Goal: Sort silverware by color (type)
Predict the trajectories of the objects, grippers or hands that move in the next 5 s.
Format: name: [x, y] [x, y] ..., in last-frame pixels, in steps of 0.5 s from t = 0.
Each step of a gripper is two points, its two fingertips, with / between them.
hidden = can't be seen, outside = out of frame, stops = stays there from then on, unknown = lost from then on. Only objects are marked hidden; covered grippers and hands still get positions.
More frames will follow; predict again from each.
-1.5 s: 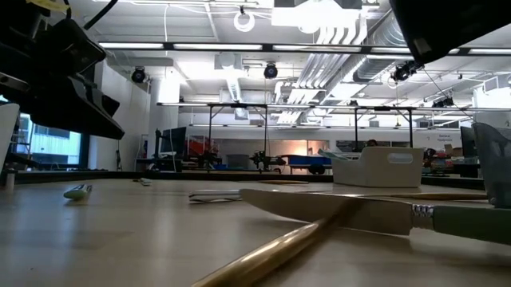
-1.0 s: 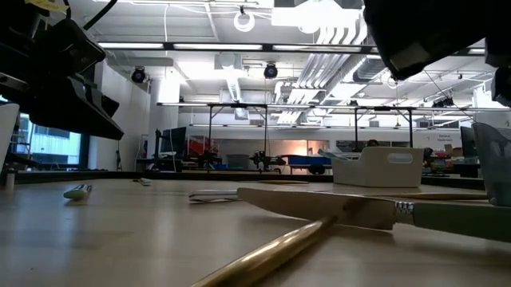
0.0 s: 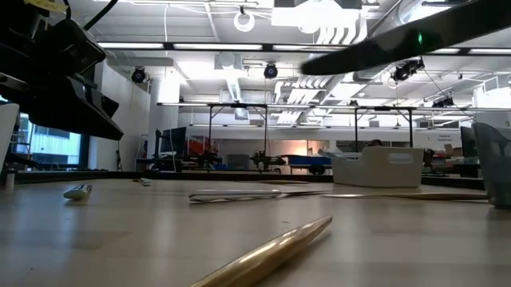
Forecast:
white plastic bin: [6, 132] [6, 132] [6, 132] [6, 132] [6, 132] [6, 132] [6, 132] [6, 132] [6, 129] [5, 123] [3, 118]
robot's left gripper: [116, 139]/[116, 139] [117, 139]/[117, 139] [117, 139]/[117, 139] [116, 139]/[116, 139] [116, 140]/[115, 140] [115, 140]/[115, 140] [115, 140]/[115, 140] [115, 140]/[115, 140] [111, 141]/[110, 141] [122, 125]/[121, 125] [133, 100]/[133, 100]
robot's right gripper: outside outside outside outside outside outside outside outside outside [441, 51]/[441, 51] [302, 112]/[302, 112]

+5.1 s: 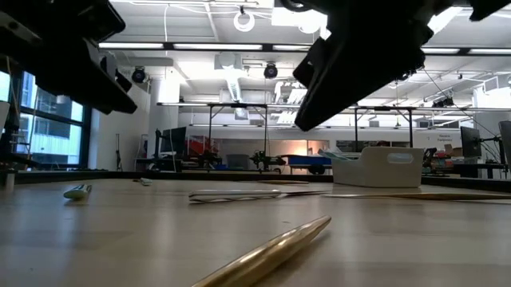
gold knife: [260, 258] [260, 258] [261, 258] [223, 256] [156, 240] [136, 210] [128, 207] [122, 216] [100, 227] [100, 227] [105, 223]
robot's left gripper: [133, 109]/[133, 109] [156, 126]/[156, 126] [169, 118]/[169, 118] [172, 118]/[172, 118] [173, 117]/[173, 117] [174, 102]/[174, 102] [195, 126]/[193, 124] [198, 131]/[189, 125] [187, 148]/[185, 135] [188, 180]/[196, 170] [188, 207]/[198, 205]
robot's right gripper: [303, 123]/[301, 125] [301, 132]/[280, 139] [348, 189]/[309, 195] [335, 240]/[298, 235] [311, 244]/[309, 244] [293, 240]/[293, 240] [276, 221]/[275, 220] [275, 204]/[275, 204] [269, 163]/[269, 163] [265, 139]/[265, 139] [269, 116]/[269, 116]

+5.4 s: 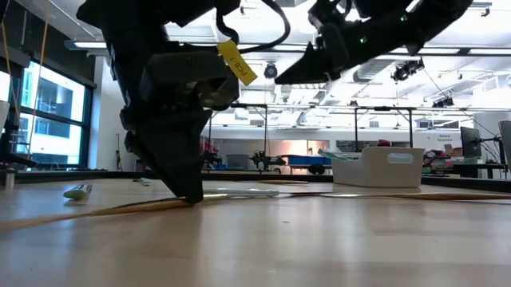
gold knife: [108, 211] [118, 206] [118, 206] [117, 207] [117, 207] [117, 207] [120, 208] [124, 201] [128, 201] [133, 206] [140, 214]
robot's left gripper: [187, 209]/[192, 209] [167, 217]/[167, 217] [213, 119]/[213, 119] [165, 184]/[165, 182] [113, 174]/[106, 175] [73, 207]/[61, 213] [40, 238]/[37, 240] [83, 196]/[83, 196] [108, 186]/[108, 186] [83, 205]/[83, 205] [102, 207]/[97, 209]
robot's right gripper: [275, 83]/[276, 83] [279, 77]/[279, 77] [288, 75]/[288, 75] [295, 61]/[295, 61] [298, 54]/[298, 54] [298, 54]/[298, 55] [298, 54]/[298, 55] [304, 37]/[304, 38] [329, 75]/[328, 78] [326, 68]/[322, 77] [326, 68]/[322, 76]

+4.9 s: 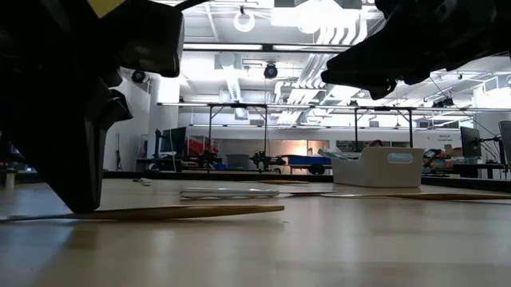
gold knife: [139, 214] [141, 215] [137, 215] [133, 207] [128, 188] [151, 89] [182, 35] [211, 37] [223, 45] [235, 53] [239, 56]
robot's left gripper: [88, 212]/[85, 213] [230, 166]/[234, 162] [233, 210]/[238, 212] [185, 245]/[185, 246] [202, 180]/[202, 180] [254, 48]/[254, 48] outside outside outside outside outside
robot's right gripper: [326, 68]/[322, 77] [326, 68]/[322, 76] [327, 69]/[322, 77] [327, 70]/[322, 78] [336, 102]/[331, 106] [327, 64]/[317, 81] outside outside outside [231, 10]/[231, 11] [232, 16]/[232, 16]

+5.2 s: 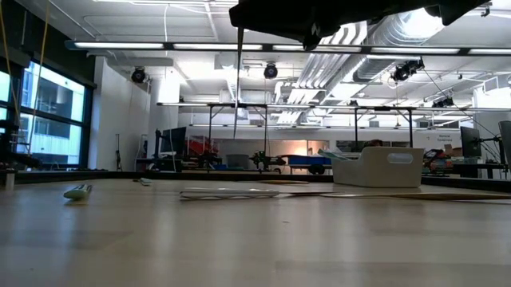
gold knife: [240, 57] [242, 61] [238, 56] [115, 18] [45, 51] [42, 92] hidden hidden hidden hidden hidden
white plastic bin: hidden [21, 159] [43, 163] [43, 163] [44, 164] [46, 164] stops
robot's left gripper: outside outside [15, 69]/[15, 69] outside outside outside outside outside [6, 29]/[6, 29] [191, 26]/[191, 26] [247, 77]/[247, 77]
robot's right gripper: [232, 17]/[233, 17] [234, 23]/[234, 23] [229, 20]/[229, 20] outside outside outside outside outside outside [210, 46]/[210, 46] [249, 123]/[249, 123]

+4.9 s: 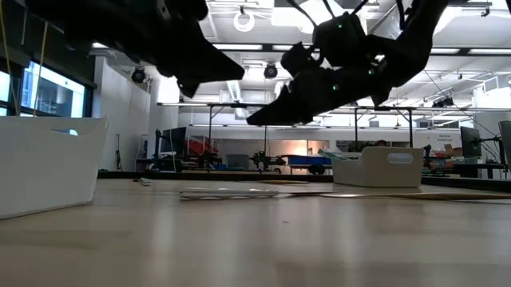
silver knife: [251, 194] [251, 194] [251, 194] [251, 194] [251, 194] [251, 194] [251, 194] [251, 193] [257, 185] [278, 152] [299, 119]
robot's left gripper: [243, 74]/[243, 74] [253, 76]/[253, 76] [216, 99]/[216, 99] [211, 110]/[211, 110] [211, 118]/[211, 118] [210, 123]/[210, 123] [213, 122]/[213, 122] [213, 125]/[213, 125] [211, 131]/[211, 131] stops
robot's right gripper: [247, 120]/[247, 120] [253, 125]/[253, 125] [257, 137]/[257, 137] [277, 162]/[278, 162] [266, 148]/[266, 148] [251, 123]/[251, 127] [241, 167]/[240, 167] [256, 197]/[254, 194] [259, 195]/[259, 195] [262, 173]/[262, 173] [297, 117]/[297, 117]

